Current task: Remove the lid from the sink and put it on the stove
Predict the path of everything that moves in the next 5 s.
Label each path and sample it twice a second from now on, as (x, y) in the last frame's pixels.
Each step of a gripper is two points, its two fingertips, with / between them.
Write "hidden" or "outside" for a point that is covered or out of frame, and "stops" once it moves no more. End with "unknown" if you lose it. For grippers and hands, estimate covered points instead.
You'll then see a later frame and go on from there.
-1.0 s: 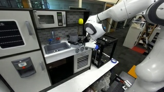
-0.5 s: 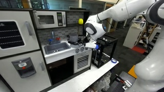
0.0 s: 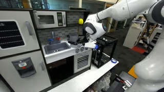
gripper: (83, 45)/(77, 44) (80, 46)/(74, 45) (79, 45)/(72, 45) (79, 47)/(73, 47) (81, 46)/(76, 47) (83, 38)/(77, 40) (82, 38)/(77, 40) (82, 45)/(77, 47) (82, 45)/(76, 47) stops

